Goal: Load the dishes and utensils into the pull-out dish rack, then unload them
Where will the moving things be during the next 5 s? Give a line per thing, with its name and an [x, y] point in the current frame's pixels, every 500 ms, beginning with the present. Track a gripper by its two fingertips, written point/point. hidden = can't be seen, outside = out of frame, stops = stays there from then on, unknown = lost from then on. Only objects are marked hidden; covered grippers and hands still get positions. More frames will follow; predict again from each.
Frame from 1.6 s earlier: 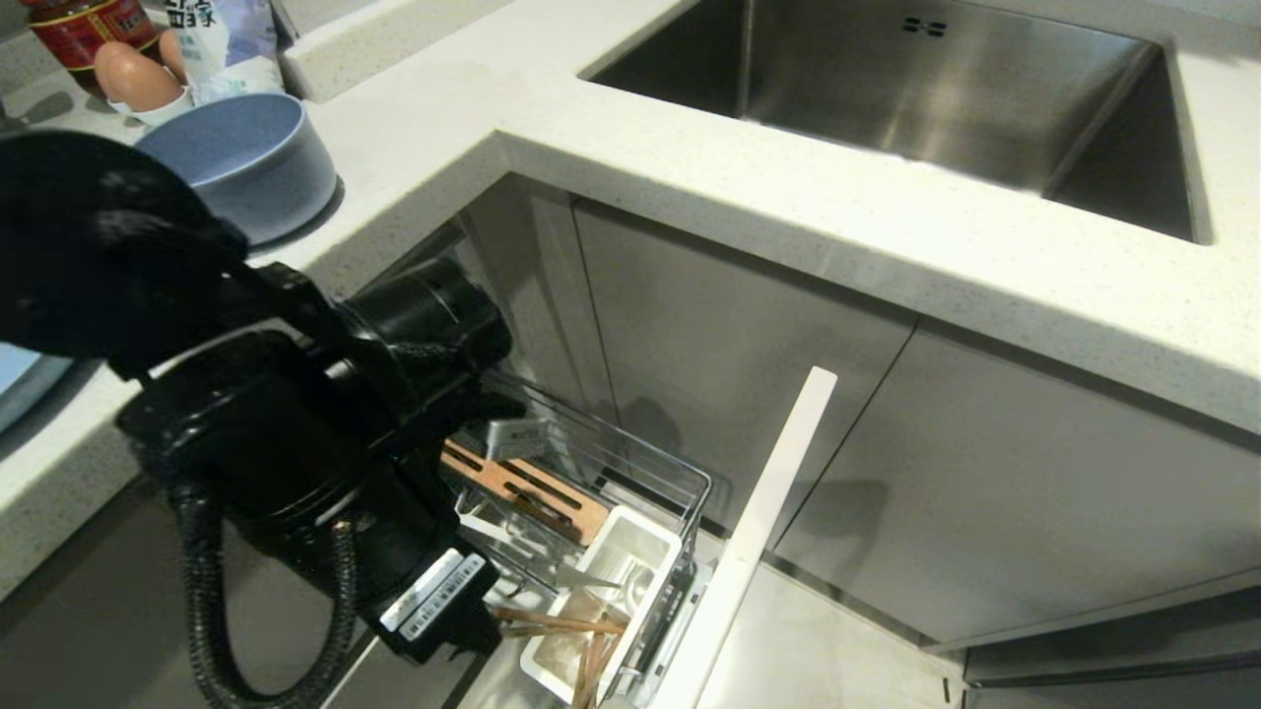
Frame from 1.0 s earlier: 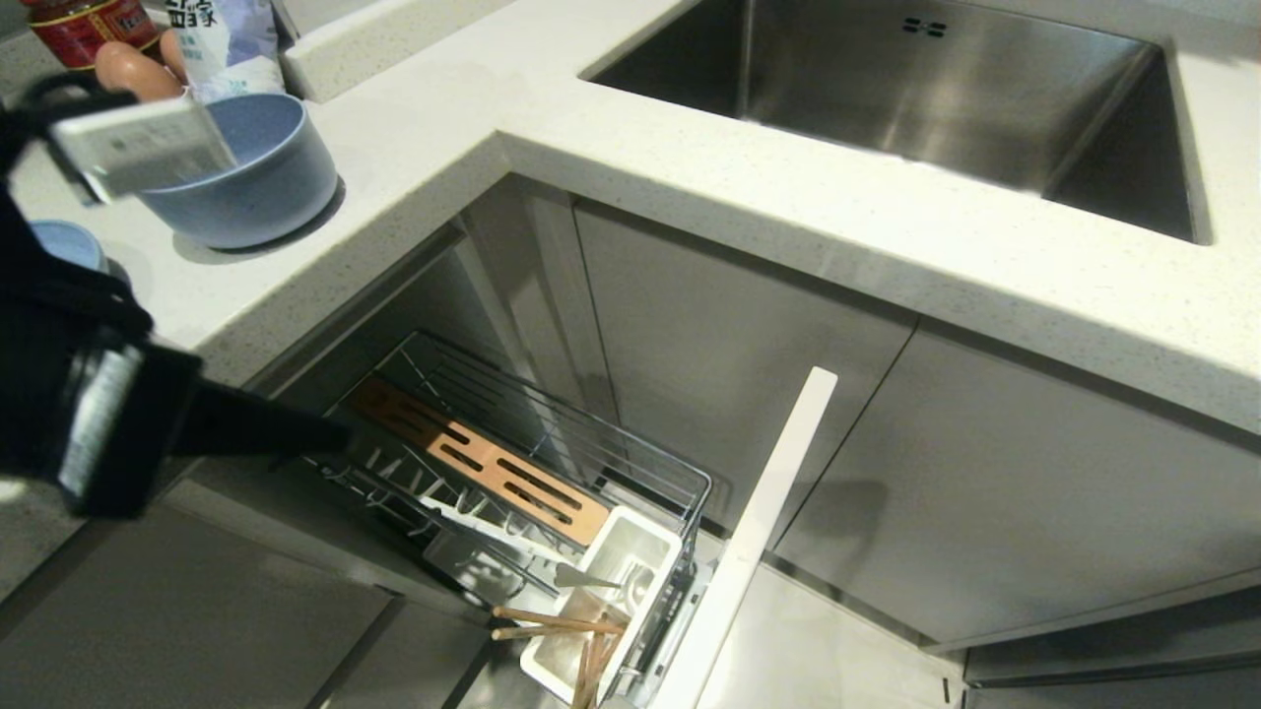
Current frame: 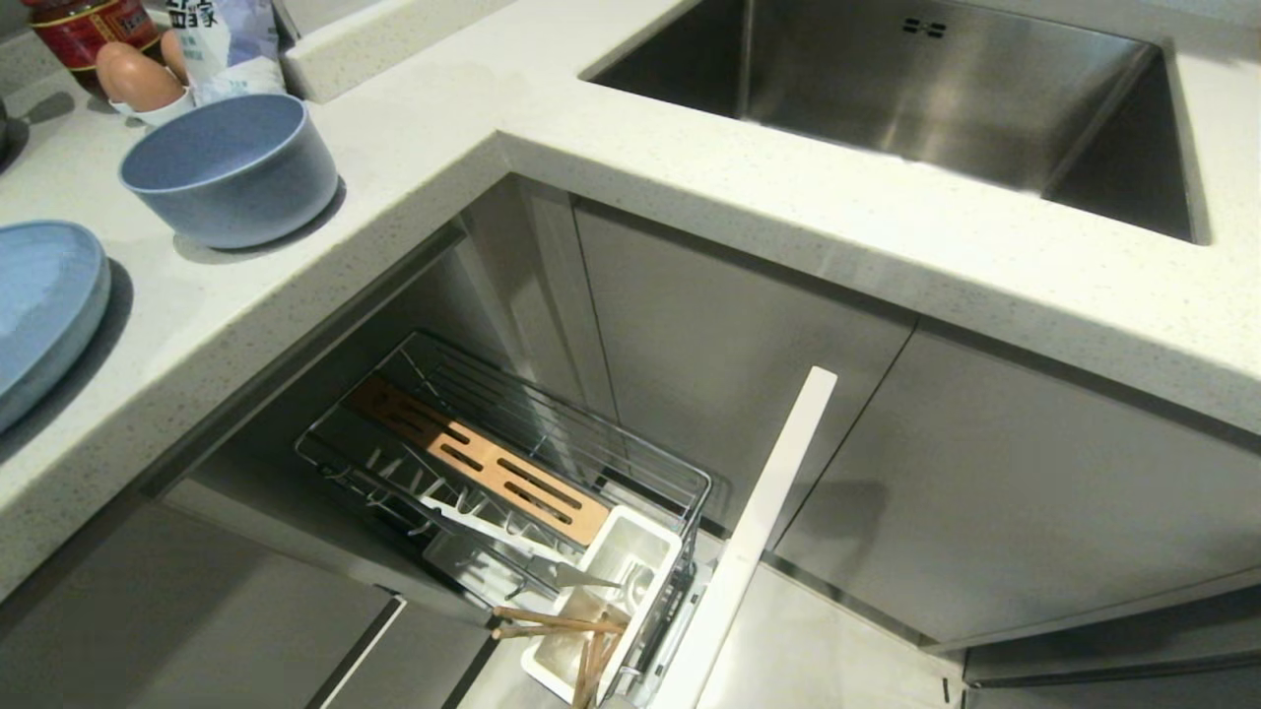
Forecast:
robot's left gripper: outside outside outside outside outside outside outside outside/[1, 392] outside outside/[2, 420] outside/[9, 415]

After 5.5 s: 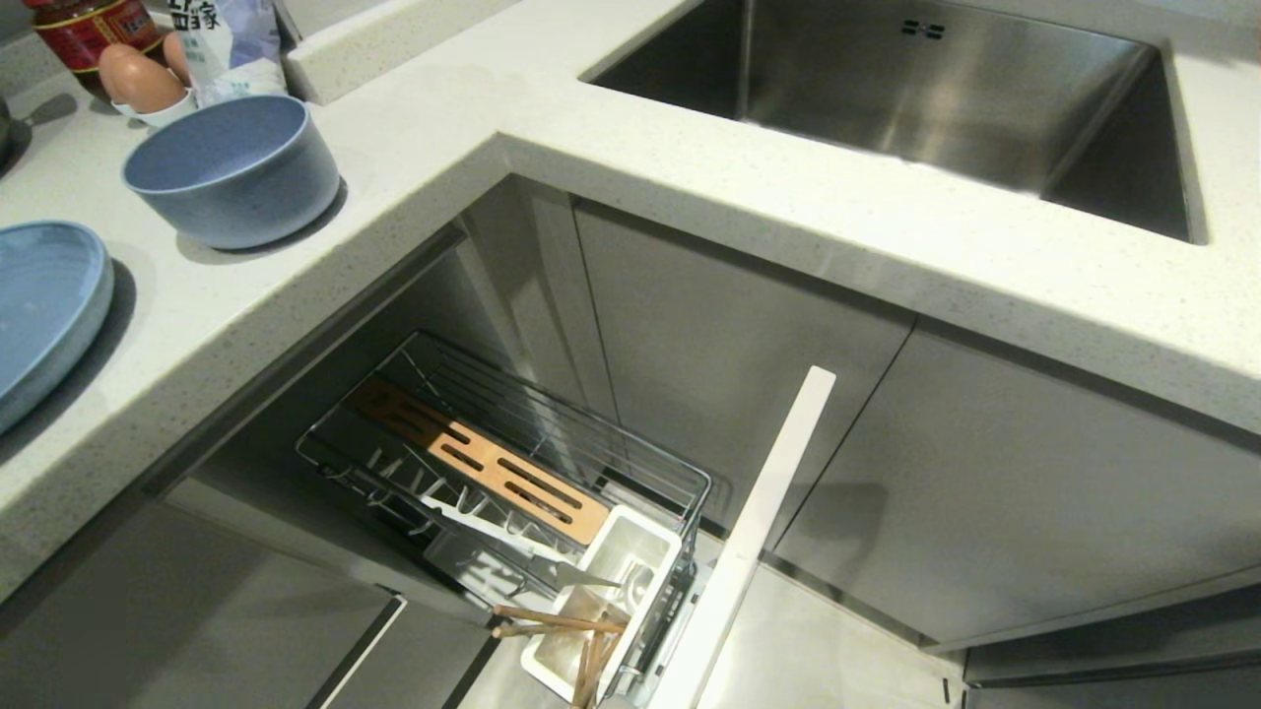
metal fork: hidden hidden hidden [49, 105] [253, 307] [377, 453] [501, 599] [541, 625] [550, 631] [561, 622] [575, 607]
robot's left gripper: outside outside outside [98, 123]/[100, 121] [336, 338]/[337, 337] [468, 515]/[470, 515] [529, 623]/[531, 624] [540, 660]/[542, 661] [558, 647]/[560, 648] [567, 634]/[569, 635] [589, 613]/[590, 613]

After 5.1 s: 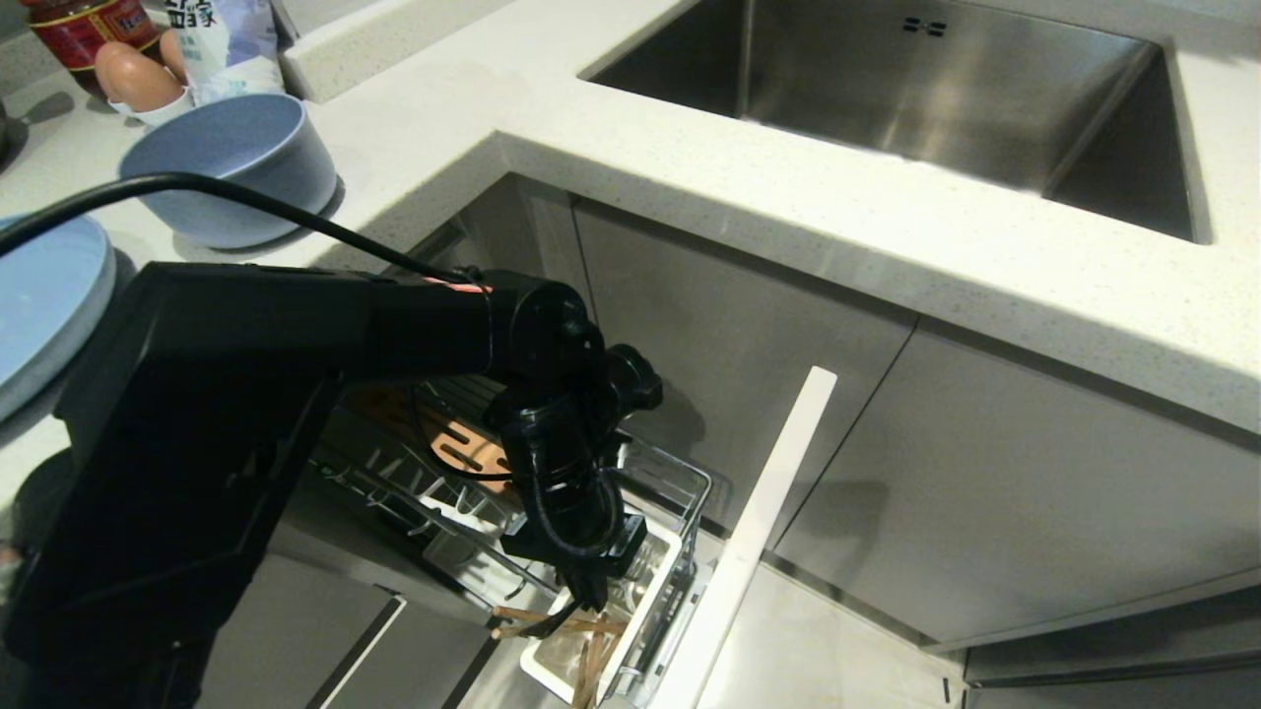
metal fork: [579, 603] [579, 603] [579, 603] [587, 593] [595, 583] [595, 583] [600, 584] [627, 596] stops
pull-out wire dish rack: [552, 520] [552, 520] [552, 520] [535, 511] [518, 502] [518, 502] [523, 504] [547, 518] stops
robot's left gripper: [590, 611]/[591, 611] [589, 611]/[591, 612] [587, 607]/[590, 608] [561, 594]/[621, 612] [568, 558]/[655, 579] [600, 545]/[631, 551] [659, 543]/[661, 543] [689, 569]/[691, 569] [689, 567]/[691, 567] [630, 474]/[632, 474] [375, 190]/[376, 189]

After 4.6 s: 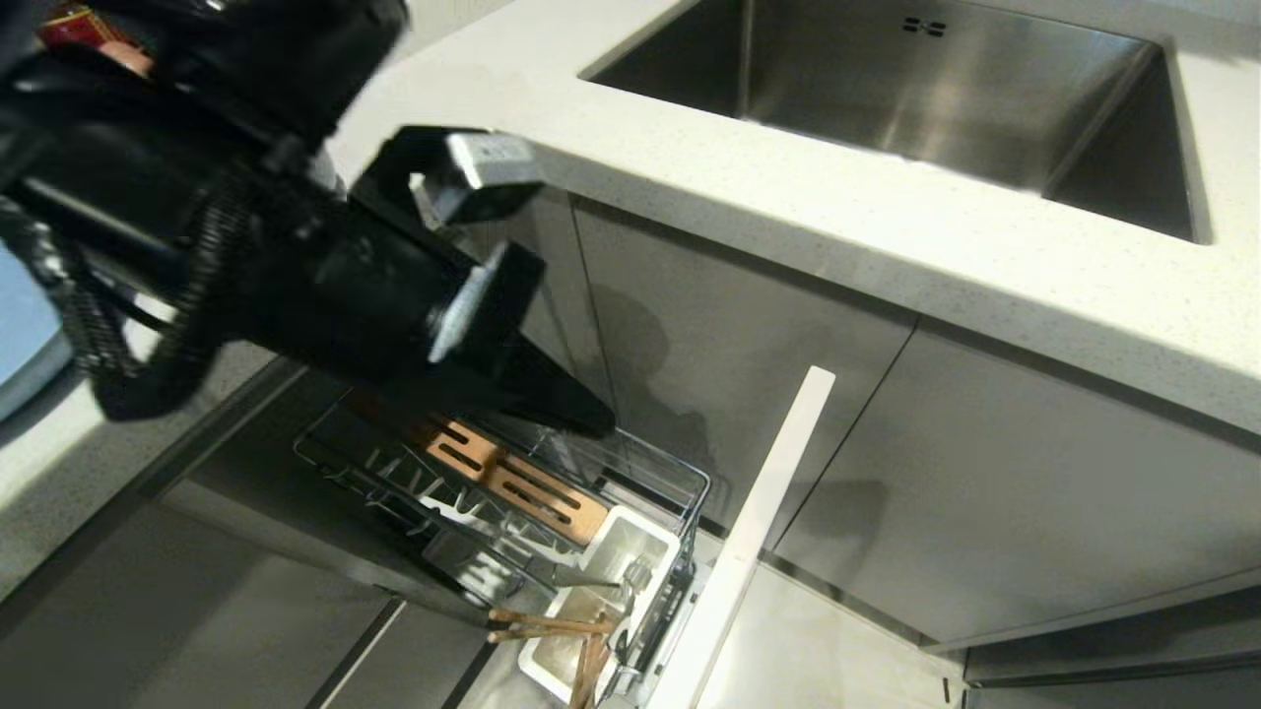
blue bowl: hidden [231, 171] [231, 171] [231, 171] [231, 171] [231, 174] [232, 178] [225, 182] [150, 154] [193, 172] [325, 226]
robot's left gripper: [604, 435]/[606, 435] [276, 114]/[277, 112] outside [70, 72]/[72, 70] [136, 112]/[210, 75] [240, 156]/[349, 116] [268, 176]/[371, 144] [310, 155]/[315, 153] [237, 99]/[240, 98] outside outside

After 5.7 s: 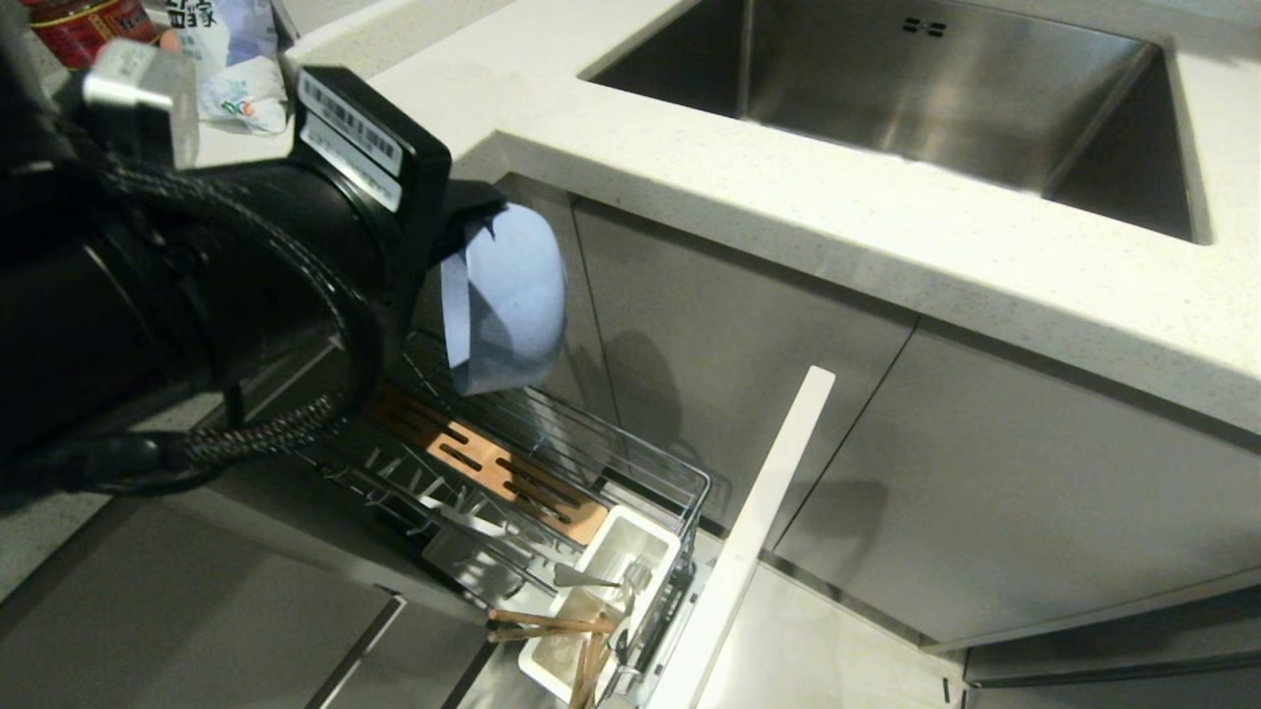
blue bowl: [500, 297] [551, 392] [569, 420] [565, 407] [564, 412] [565, 421] stops
robot's left gripper: [493, 202]/[494, 199] [556, 335]/[557, 332] [560, 369]/[560, 367] [554, 352]/[555, 351] [553, 373]/[553, 372] [552, 381]/[552, 380] [548, 389]/[548, 387] [548, 403]/[548, 379] [539, 432]/[544, 368] [503, 424]/[513, 358] [432, 302]/[432, 299]

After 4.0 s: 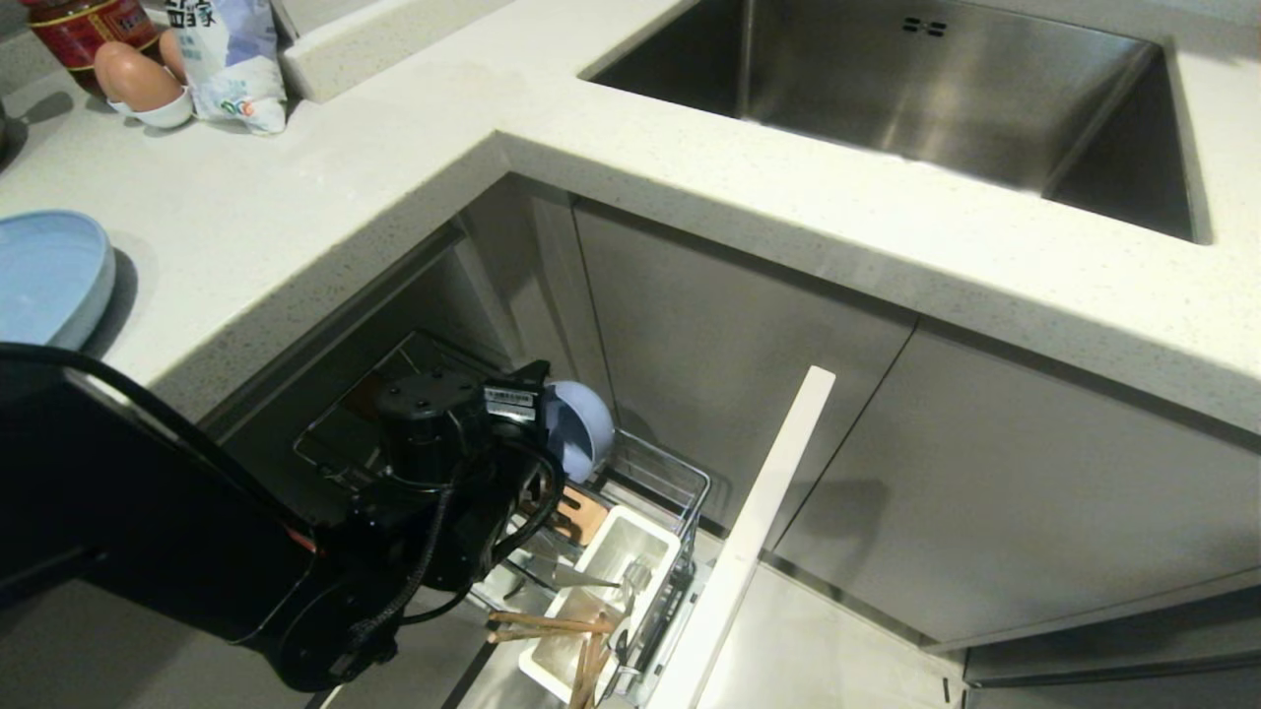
robot's left gripper: [539, 432]/[544, 368] [503, 424]/[513, 358] [432, 302]/[432, 299] outside [114, 9]/[116, 7] [92, 129]/[95, 128] [3, 206]/[67, 193] outside/[130, 200] outside/[164, 240] [10, 276]/[150, 247] [71, 259]/[78, 258]

